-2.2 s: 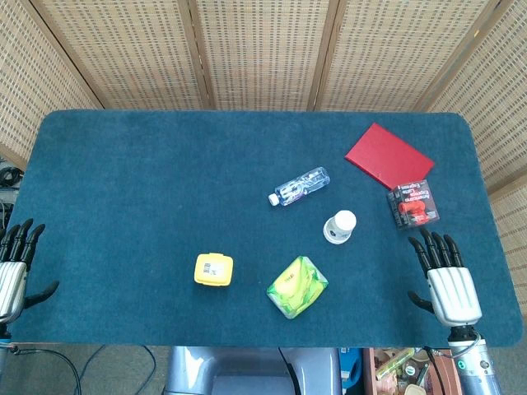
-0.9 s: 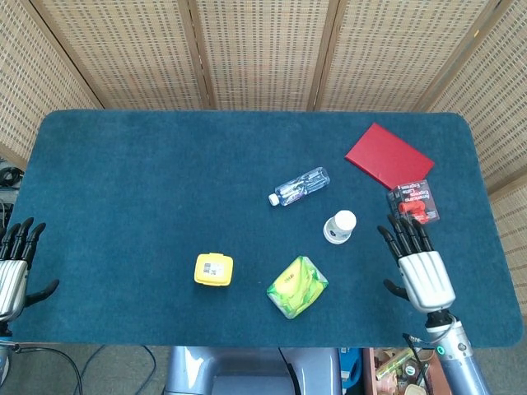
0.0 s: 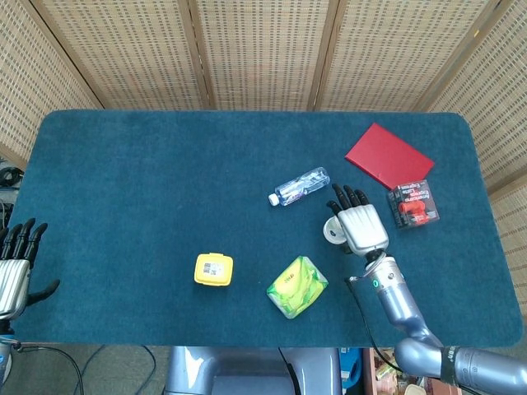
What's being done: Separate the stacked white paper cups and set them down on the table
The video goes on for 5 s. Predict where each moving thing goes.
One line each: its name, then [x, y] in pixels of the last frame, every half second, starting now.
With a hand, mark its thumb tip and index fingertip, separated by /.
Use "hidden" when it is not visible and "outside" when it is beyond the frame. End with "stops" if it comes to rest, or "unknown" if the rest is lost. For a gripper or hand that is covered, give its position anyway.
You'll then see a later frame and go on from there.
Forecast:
white paper cup stack with blue flower: [340, 227] [340, 227] [340, 227] [339, 225] [327, 225] [299, 224] [268, 216] [253, 207] [248, 204] stops
single white paper cup with green print: [338, 230] [338, 230] [338, 230] [336, 227] [324, 226] [295, 224] [264, 216] [248, 207] [243, 204] stops
left robot hand: [59, 281]/[47, 223] [58, 280]/[45, 224] [61, 281]/[50, 224] [62, 280]/[51, 224] [63, 279]/[52, 223] [65, 278]/[54, 222] [68, 277]/[57, 221] [84, 270]/[68, 215] [110, 253]/[95, 207] [136, 233]/[129, 198] [156, 229]/[153, 206]
right robot hand: [343, 246]/[328, 203] [342, 243]/[330, 202] [345, 240]/[336, 203] [345, 237]/[336, 205] [331, 238]/[329, 207] [303, 237]/[307, 205] [272, 228]/[278, 198] [257, 220]/[262, 191] [252, 216]/[256, 187] stops

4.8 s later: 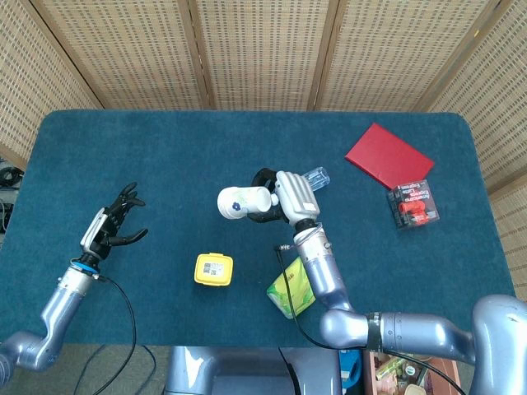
white paper cup stack with blue flower: [244, 202] [249, 202] [249, 204] [249, 205] [250, 208] [251, 207] [248, 208] [249, 210] [250, 211] [253, 208] [260, 205]
single white paper cup with green print: [239, 202] [245, 202] [244, 204] [244, 206] [245, 208] [246, 207] [243, 208] [244, 210] [245, 211] [240, 207] [225, 203]
left robot hand: [147, 230]/[145, 204] [168, 228]/[165, 209] [190, 229]/[186, 214] [205, 229]/[201, 214] [217, 229]/[213, 214] [225, 230]/[220, 216] [231, 230]/[224, 214] [237, 228]/[229, 213] [237, 225]/[230, 212] [230, 221]/[226, 209] [217, 218]/[212, 208]
right robot hand: [247, 214]/[253, 185] [253, 215]/[257, 186] [252, 216]/[256, 188] [253, 218]/[257, 189] [254, 221]/[258, 191] [254, 219]/[259, 190] [251, 221]/[255, 192] [253, 223]/[257, 194] [253, 224]/[258, 195] [257, 221]/[262, 193] [264, 218]/[270, 190]

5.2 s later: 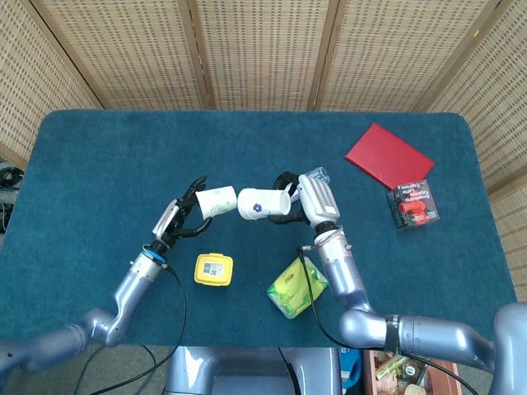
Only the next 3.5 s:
white paper cup stack with blue flower: [264, 203] [287, 207] [322, 216] [364, 215] [375, 225] [332, 245] stops
single white paper cup with green print: [217, 202] [186, 201] [159, 210] [139, 219] [137, 225] [114, 245] [108, 249] [106, 248]
left robot hand: [211, 218]/[204, 208] [181, 216]/[174, 211] [156, 225]/[151, 220] [138, 234]/[134, 228] [137, 241]/[133, 235] [131, 251]/[127, 196] [116, 259]/[112, 201] [79, 292]/[76, 234]
right robot hand: [268, 216]/[273, 188] [291, 221]/[296, 192] [325, 230]/[327, 200] [367, 230]/[368, 200] [380, 239]/[378, 207] [381, 241]/[377, 197] [389, 245]/[385, 200] [418, 270]/[420, 217]

